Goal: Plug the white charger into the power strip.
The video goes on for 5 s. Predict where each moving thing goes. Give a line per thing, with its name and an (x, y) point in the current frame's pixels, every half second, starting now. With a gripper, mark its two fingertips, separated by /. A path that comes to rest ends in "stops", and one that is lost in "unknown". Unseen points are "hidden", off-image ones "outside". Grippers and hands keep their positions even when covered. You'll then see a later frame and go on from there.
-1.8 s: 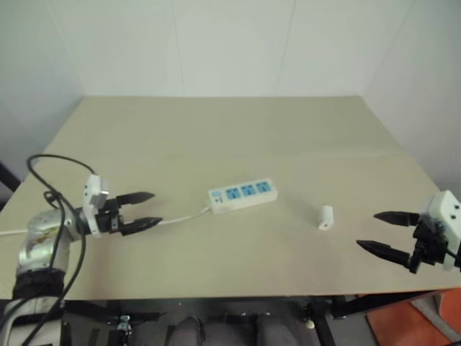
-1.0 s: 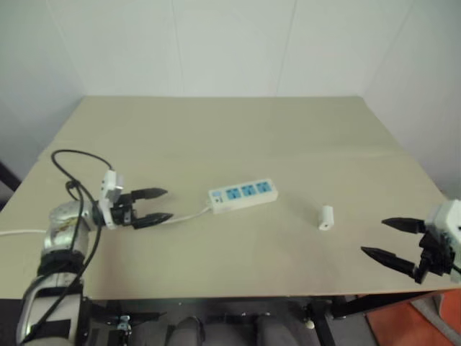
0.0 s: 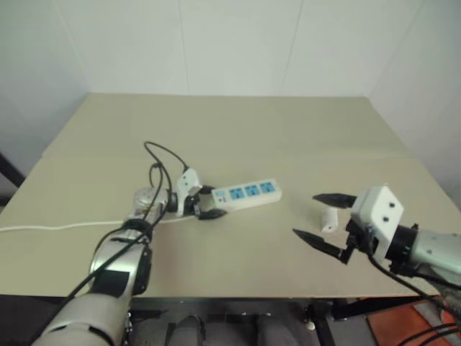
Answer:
white power strip with blue sockets: (246, 195) (246, 195) (244, 200) (241, 203) (241, 203) (241, 203) (244, 211) (249, 220) stops
left gripper: (218, 189)/(228, 212) (222, 189)/(232, 209) (220, 192)/(229, 213) (218, 194)/(226, 217) (217, 193)/(223, 217) (216, 195)/(224, 218) (218, 201)/(224, 223) (222, 206)/(226, 230) stops
right gripper: (312, 197)/(292, 229) (309, 201)/(289, 232) (303, 207)/(284, 238) (298, 212)/(281, 242) (302, 213)/(284, 242) (304, 212)/(286, 240) (319, 202)/(309, 235) (320, 211)/(334, 236) (306, 223)/(335, 235) (305, 223)/(334, 232) (310, 224)/(329, 230)

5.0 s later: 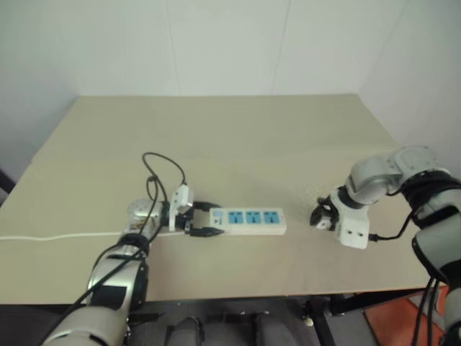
white charger: (325, 217) (323, 213) (291, 206) (259, 200) (239, 197) (235, 201) (235, 203) (237, 205) (237, 208) stops
right gripper: (310, 224)/(329, 230) (310, 221)/(321, 226) (280, 205)/(286, 212) (251, 190)/(251, 198) (232, 183)/(229, 192) (227, 188)/(225, 197) (228, 189)/(226, 199) (230, 191)/(228, 201) (230, 195)/(228, 206) (228, 197)/(225, 208) (229, 198)/(226, 221)

